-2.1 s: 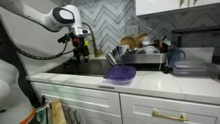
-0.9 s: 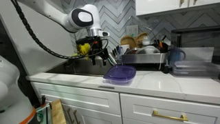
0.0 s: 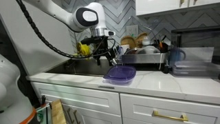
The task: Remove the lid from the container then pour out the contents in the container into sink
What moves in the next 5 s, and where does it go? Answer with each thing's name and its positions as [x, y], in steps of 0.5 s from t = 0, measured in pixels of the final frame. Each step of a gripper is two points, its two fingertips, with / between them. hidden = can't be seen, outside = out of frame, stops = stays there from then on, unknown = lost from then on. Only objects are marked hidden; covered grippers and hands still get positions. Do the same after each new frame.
purple plastic lid: [121, 73] [121, 73] [121, 73] [122, 73] [122, 73] [123, 73] [125, 74] [126, 74] [126, 74] [127, 73] [129, 71]
gripper: [110, 66]/[100, 65] [115, 68]/[104, 68] [116, 70]/[107, 70] [115, 71]/[109, 71] [115, 72]/[110, 72] [116, 72]/[110, 72] [117, 72]/[111, 72] [118, 72]/[112, 72] [117, 72]/[112, 72] [115, 72]/[114, 72] [118, 69]/[117, 69]

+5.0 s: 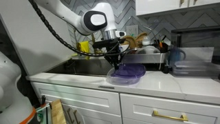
purple plastic lid: [129, 71] [132, 68] [142, 67] [155, 72] [161, 81] [160, 84] stops
clear plastic container: [121, 76] [121, 76] [121, 76] [121, 76] [121, 76] [121, 76] [121, 76] [121, 76] [120, 75] [117, 73] [111, 66]
gripper: [118, 69]/[117, 69] [120, 67]/[118, 67] [127, 67]/[126, 67] [139, 72]/[137, 72] [144, 78]/[143, 78] [153, 71]/[143, 72] [151, 70]/[135, 70] [143, 75]/[132, 73] [136, 77]/[133, 77] [130, 74]/[129, 74] [125, 65]/[125, 65]

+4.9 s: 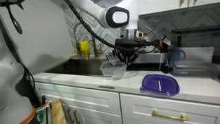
clear plastic container: [113, 69] [106, 58] [97, 52] [95, 51] [94, 45] [93, 41] [92, 39] [92, 36] [91, 34] [89, 31] [86, 28]
gripper: [127, 68]/[126, 68] [119, 56]/[119, 56] [108, 49]/[107, 49] [106, 49]/[105, 49] [104, 41]/[104, 41] [101, 35]/[100, 36] [98, 32]/[98, 32] [97, 29]/[97, 29] [97, 26]/[97, 26] [95, 21]/[94, 22] [93, 17]/[93, 17]

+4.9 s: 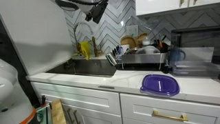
clear plastic container: [86, 28] [88, 31] [93, 38] [93, 42] [87, 43] [87, 45] [95, 49] [110, 53] [123, 59] [141, 68] [151, 71]
gripper: [93, 17]/[93, 17] [94, 21]/[94, 21] [100, 30]/[99, 30] [102, 37]/[101, 37] [98, 41]/[97, 41] [100, 45]/[99, 45] [109, 48]/[108, 48] [128, 50]/[127, 50] [141, 55]/[140, 55] [161, 69]/[160, 69] [171, 70]/[170, 70]

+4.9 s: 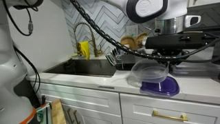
purple plastic lid: [160, 85] [160, 85] [161, 85] [161, 85] [161, 85] [158, 85] [153, 84] [146, 81] [139, 79] [136, 78] [135, 78]
clear plastic container: [150, 71] [155, 72] [157, 76] [158, 77] [159, 75] [158, 78] [152, 78] [145, 76] [138, 75] [136, 74] [135, 74]
gripper: [169, 71]/[168, 71] [173, 71]/[172, 71] [172, 77]/[171, 77] [174, 76]/[173, 76] [176, 75]/[175, 75] [174, 78]/[173, 78] [169, 80]/[168, 80] [160, 78]/[159, 78] [151, 77]/[150, 76] [153, 73]/[146, 72] [163, 47]/[146, 48]

